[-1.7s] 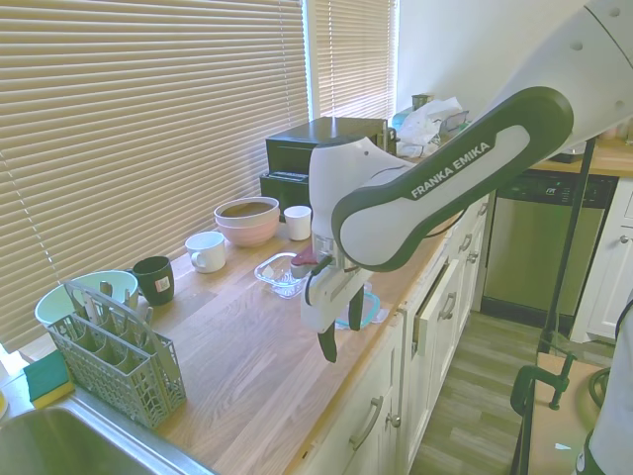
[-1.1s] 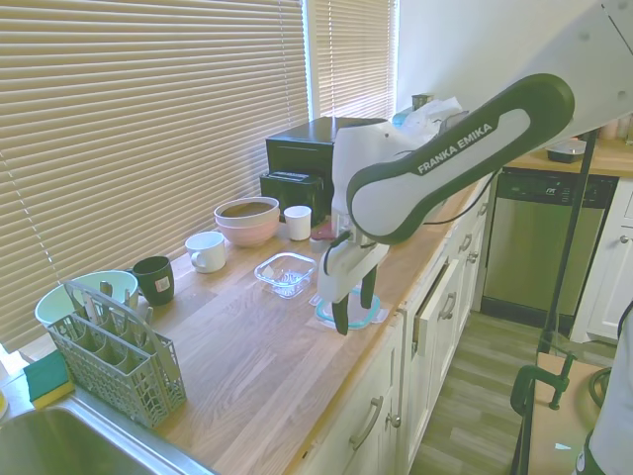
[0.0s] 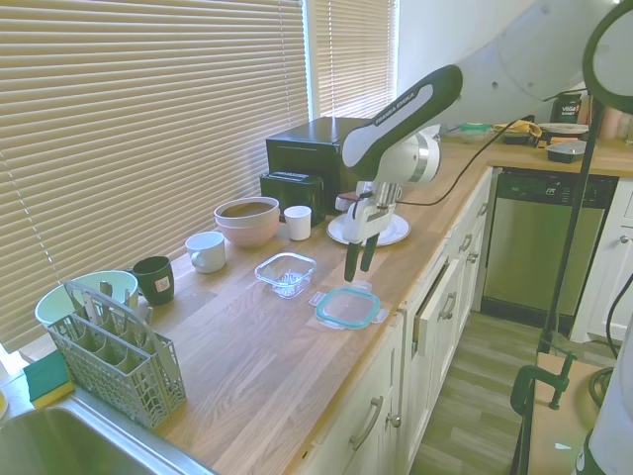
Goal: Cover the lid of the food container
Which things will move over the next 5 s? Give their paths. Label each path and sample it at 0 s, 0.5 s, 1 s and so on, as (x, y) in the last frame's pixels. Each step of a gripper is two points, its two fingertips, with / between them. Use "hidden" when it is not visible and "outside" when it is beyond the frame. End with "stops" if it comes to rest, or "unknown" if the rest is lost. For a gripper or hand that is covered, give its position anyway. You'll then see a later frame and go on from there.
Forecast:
clear lid with teal rim: (348, 308) (348, 308) (348, 308) (348, 308) (347, 309) (345, 313) (341, 321) (338, 326) (336, 321) (349, 294) (362, 272)
gripper: (364, 271)/(350, 280) (364, 279)/(352, 287) (357, 287)/(346, 294) (357, 288)/(345, 295) (359, 291)/(347, 298) (359, 294)/(347, 299) (355, 300)/(347, 303) (348, 304)/(347, 305) (345, 293)/(345, 293) (352, 257)/(352, 257) (358, 238)/(358, 238)

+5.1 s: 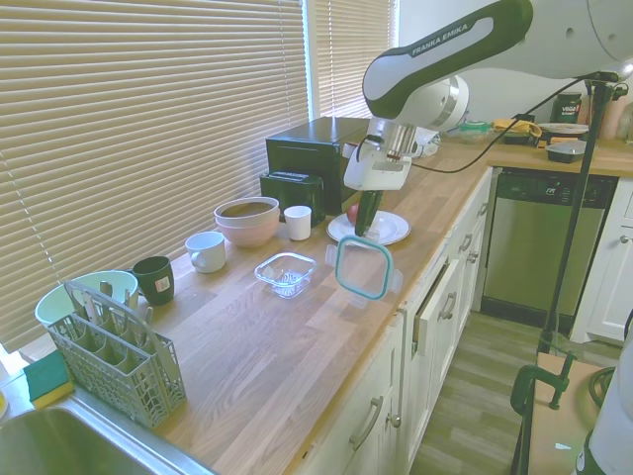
clear lid with teal rim: (364, 268) (366, 239) (353, 227) (338, 222) (324, 224) (325, 222) (324, 221) (316, 226) (308, 230) (297, 241) (286, 252)
gripper: (363, 232)/(363, 232) (364, 207)/(364, 207) (349, 193)/(349, 193) (332, 191)/(332, 191) (313, 199)/(313, 199) (320, 187)/(320, 187) (319, 188)/(319, 188) (311, 193)/(311, 193) (299, 201)/(299, 201) (279, 222)/(279, 222) (262, 244)/(262, 244)

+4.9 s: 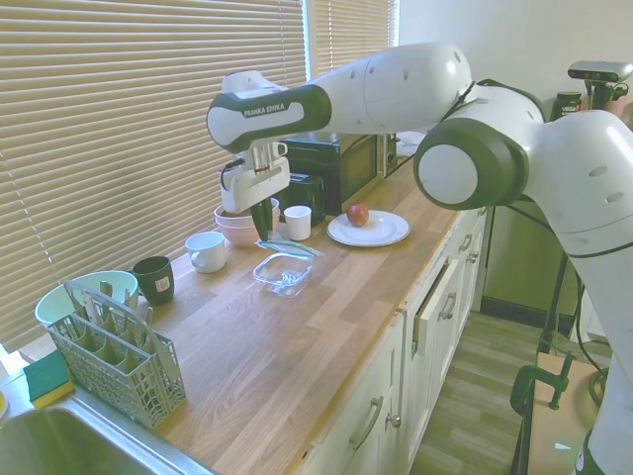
clear lid with teal rim: (288, 248) (282, 262) (287, 267) (291, 265) (292, 259) (296, 246) (292, 244) (288, 243) (285, 248) (283, 256) (281, 262)
gripper: (267, 235)/(267, 235) (258, 266)/(258, 266) (269, 275)/(269, 275) (269, 273)/(269, 273) (272, 254)/(272, 254) (285, 228)/(285, 228) (289, 212)/(289, 212) (276, 222)/(276, 222) (264, 240)/(264, 240) (264, 251)/(264, 251) (261, 264)/(261, 264)

